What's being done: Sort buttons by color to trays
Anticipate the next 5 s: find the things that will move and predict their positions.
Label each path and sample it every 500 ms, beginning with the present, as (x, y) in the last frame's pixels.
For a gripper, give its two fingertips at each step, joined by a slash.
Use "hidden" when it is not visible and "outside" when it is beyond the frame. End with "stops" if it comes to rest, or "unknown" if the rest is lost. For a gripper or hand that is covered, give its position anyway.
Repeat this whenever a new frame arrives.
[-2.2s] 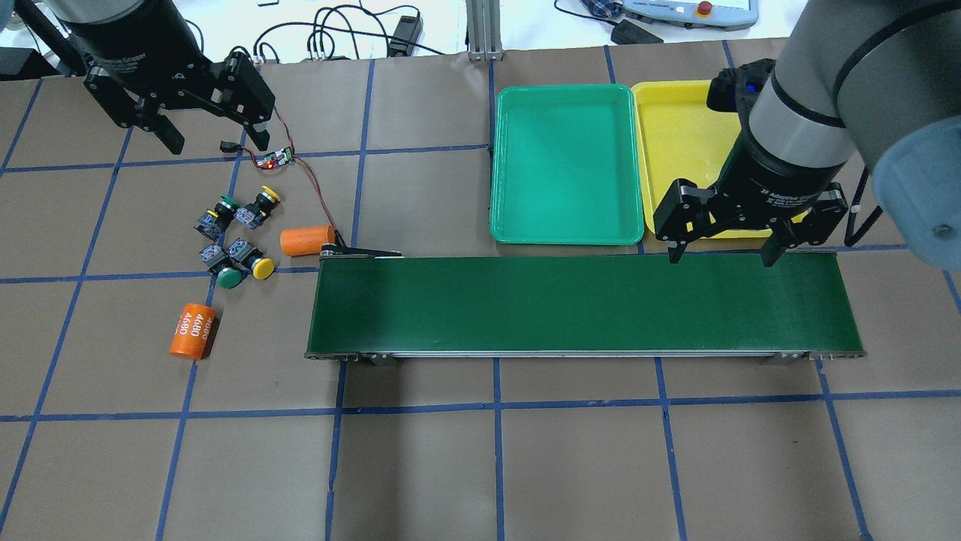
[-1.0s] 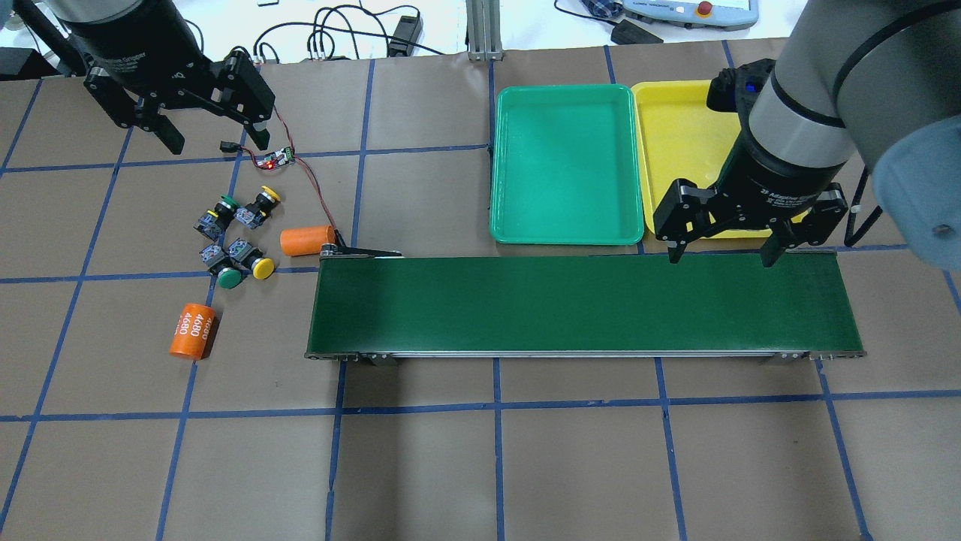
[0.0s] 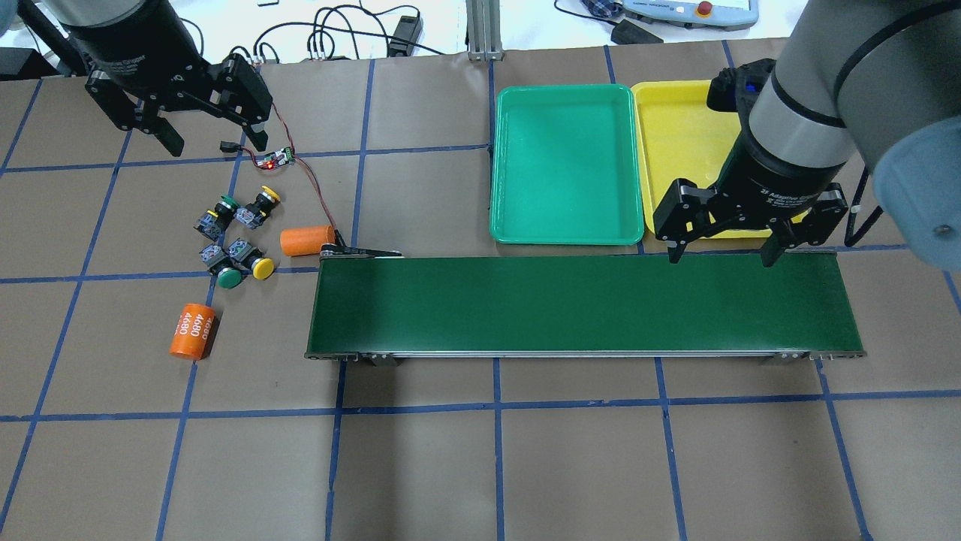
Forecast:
plain orange cylinder: (308, 240) (308, 240) (308, 240) (308, 240) (308, 240) (308, 240) (306, 242) (297, 233) (310, 221) (340, 260) (352, 263)
robot's left gripper: (186, 151)/(262, 146) (220, 156)/(288, 152) (263, 161)/(310, 176) (276, 176)/(325, 180) (280, 220)/(328, 210) (288, 233)/(336, 223) (288, 239)/(333, 231) (260, 226)/(304, 219) (292, 216)/(340, 212) (320, 254)/(372, 251) (332, 256)/(383, 254)

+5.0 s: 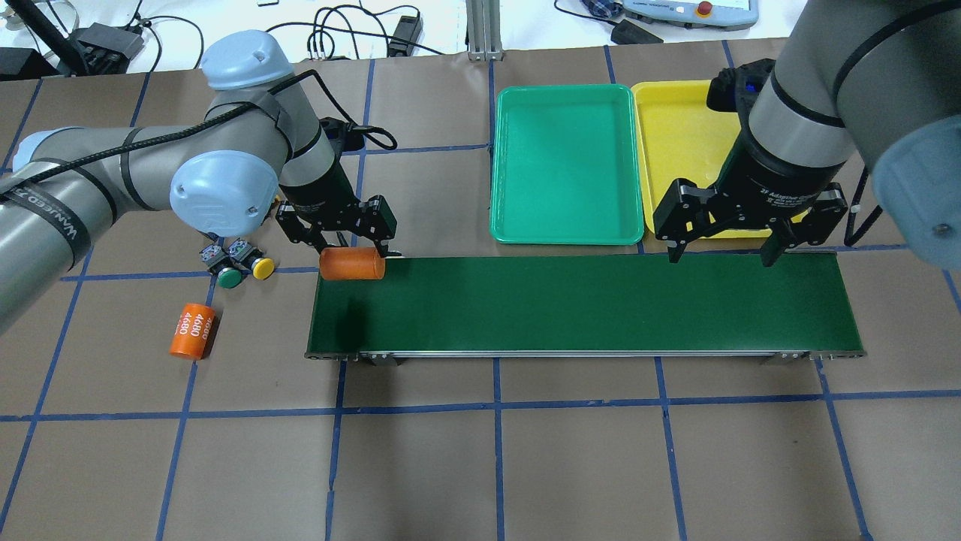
plain orange cylinder: (351, 263) (357, 273) (363, 283) (373, 286) (385, 285) (399, 286) (412, 286) (425, 286) (439, 286) (451, 286) (464, 286)
orange cylinder marked 4680: (192, 331) (192, 331) (192, 331) (192, 331) (192, 331) (192, 331) (190, 331) (188, 331) (188, 331) (188, 328) (203, 308)
robot's left gripper: (332, 256)/(383, 253) (336, 267)/(387, 264) (343, 279)/(393, 277) (337, 266)/(392, 265) (244, 243)/(296, 243) (164, 296)/(205, 302) (159, 327)/(199, 335) (172, 338)/(209, 343) (179, 340)/(208, 343) (193, 342)/(216, 344) (185, 324)/(210, 328)

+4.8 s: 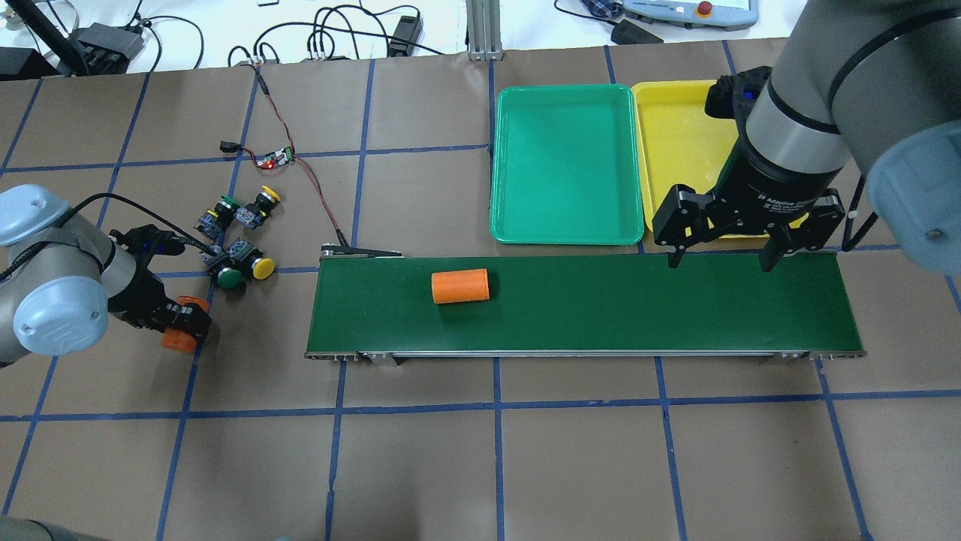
plain orange cylinder: (459, 286) (473, 286) (486, 286) (500, 286) (512, 286) (524, 286) (537, 286) (549, 286) (562, 286) (573, 286) (586, 286)
orange cylinder marked 4680: (185, 325) (243, 270) (289, 274) (334, 285) (363, 293) (373, 293) (385, 293) (396, 295) (407, 295) (419, 296) (431, 296)
robot's left gripper: (185, 336)/(209, 338) (234, 280)/(256, 292) (309, 255)/(319, 282) (345, 279)/(346, 309) (358, 287)/(358, 316) (357, 273)/(366, 318) (340, 207)/(354, 260) (293, 152)/(315, 197) (243, 147)/(268, 181) (204, 156)/(231, 185) (199, 190)/(227, 213)

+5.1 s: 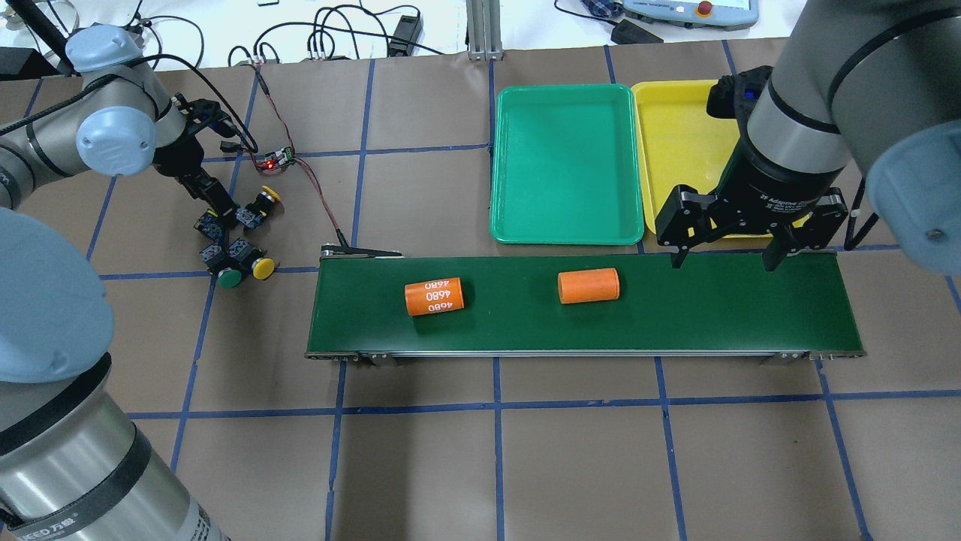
plain orange cylinder: (589, 286) (601, 286) (613, 286) (626, 285) (640, 284) (652, 284) (665, 284) (678, 284) (691, 284) (704, 284) (717, 284)
orange cylinder marked 4680: (434, 296) (446, 296) (459, 296) (472, 296) (485, 296) (498, 296) (510, 296) (523, 296) (536, 296) (548, 296) (561, 296)
green push button: (218, 218) (215, 214) (213, 208) (247, 191) (317, 238) (360, 274) (378, 284) (396, 294) (409, 296) (421, 296) (433, 296)
robot's left gripper: (200, 197)/(229, 219) (188, 211)/(221, 227) (200, 209)/(214, 215) (233, 188)/(242, 200) (318, 241)/(321, 259) (356, 271)/(356, 290) (371, 272)/(370, 308) (307, 189)/(314, 243) (239, 158)/(255, 199) (236, 193)/(269, 216) (238, 210)/(269, 226)

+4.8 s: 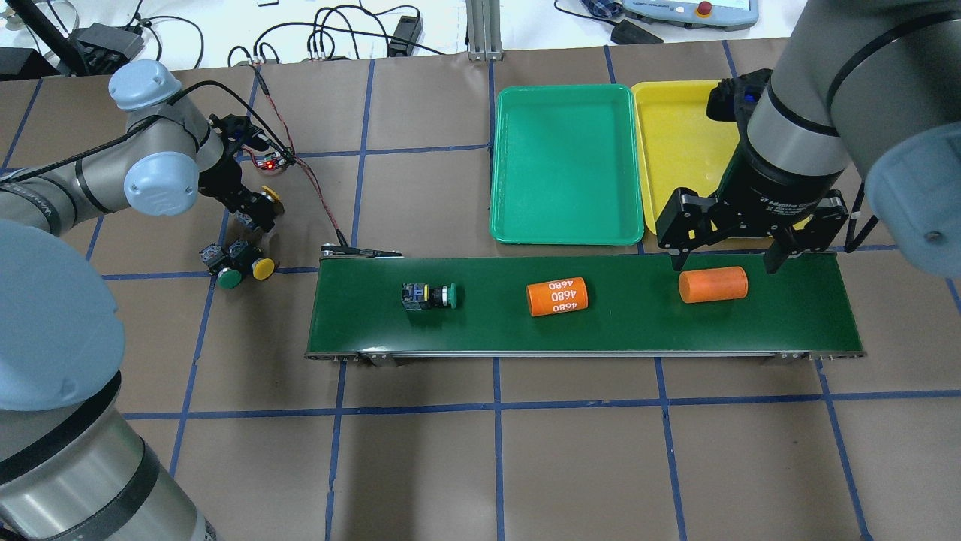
plain orange cylinder: (713, 284) (726, 284) (739, 284) (751, 283) (765, 283) (780, 282) (794, 281) (808, 281) (821, 281) (834, 282) (845, 285)
orange cylinder marked 4680: (557, 296) (570, 296) (583, 296) (595, 296) (608, 296) (622, 296) (637, 295) (650, 295) (664, 295) (679, 295) (692, 295)
green push button: (429, 296) (442, 296) (454, 296) (466, 296) (479, 296) (493, 296) (506, 296) (520, 296) (534, 296) (548, 296) (562, 296)
yellow push button: (258, 207) (256, 205) (253, 202) (292, 229) (346, 263) (381, 279) (400, 280) (416, 281) (428, 281) (441, 281) (455, 281)
robot's left gripper: (237, 209)/(271, 228) (246, 214)/(265, 222) (247, 214)/(268, 215) (289, 236)/(312, 231) (350, 284)/(375, 278) (377, 295)/(402, 291) (360, 274)/(412, 266) (241, 217)/(297, 200) (196, 218)/(245, 203) (203, 230)/(248, 210) (197, 250)/(240, 227)
robot's right gripper: (679, 262)/(763, 265) (679, 263)/(764, 265) (679, 263)/(764, 266) (679, 264)/(763, 266) (678, 263)/(762, 266) (678, 263)/(762, 266) (678, 263)/(762, 266) (669, 237)/(751, 247) (665, 231)/(738, 265) (654, 229)/(708, 277) (601, 236)/(640, 285)

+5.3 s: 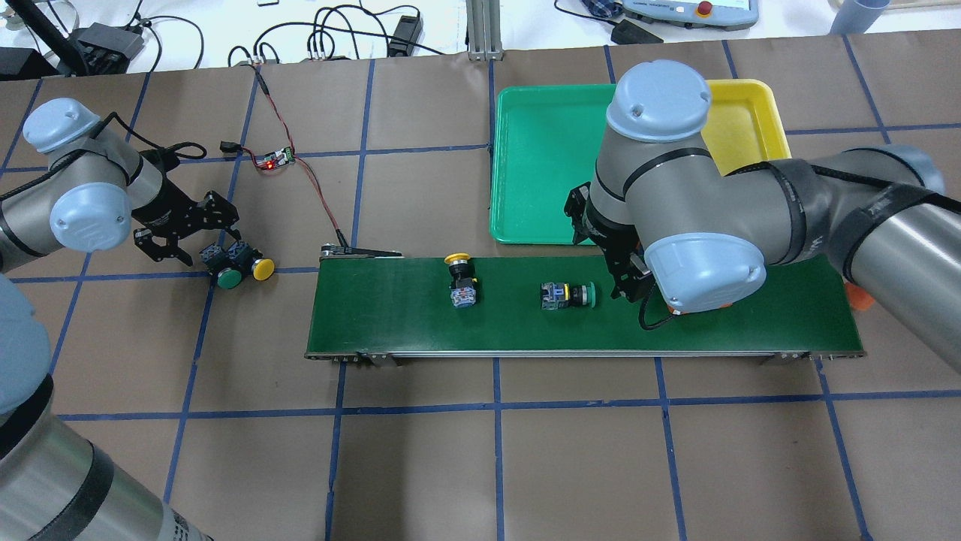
plain orange cylinder: (851, 287) hidden hidden hidden hidden hidden (943, 311) (945, 310) (947, 302) hidden hidden
orange cylinder marked 4680: (700, 295) (713, 294) (726, 293) (740, 293) (754, 293) (769, 293) (783, 292) (797, 292) (811, 292) (824, 292) (838, 292)
green push button: (569, 296) (576, 291) (582, 286) (590, 272) (600, 249) (609, 226) (613, 213) (608, 212) (608, 212) hidden hidden
yellow push button: (463, 281) (475, 280) (487, 280) (499, 280) (513, 280) (526, 280) (539, 280) (552, 280) (566, 280) (579, 280) (592, 280)
green push button: (221, 266) (221, 266) (221, 266) (231, 262) (250, 254) (270, 246) (337, 252) (394, 261) (407, 280) (405, 289) (402, 298)
robot's left gripper: (195, 260)/(239, 237) (192, 265)/(237, 242) (200, 273)/(241, 253) (215, 269)/(236, 259) (198, 258)/(221, 248) (211, 247)/(236, 239) (332, 250)/(359, 246) (390, 256)/(415, 256) (401, 273)/(426, 275) (403, 287)/(429, 288) (395, 289)/(421, 291)
robot's right gripper: (585, 241)/(620, 290) (577, 252)/(606, 299) (579, 260)/(603, 299) (589, 268)/(600, 284) (600, 221)/(615, 235) (612, 202)/(630, 208) (605, 205)/(624, 208) (595, 191)/(643, 196) (603, 197)/(663, 203) (598, 250)/(662, 254) (586, 271)/(648, 273)

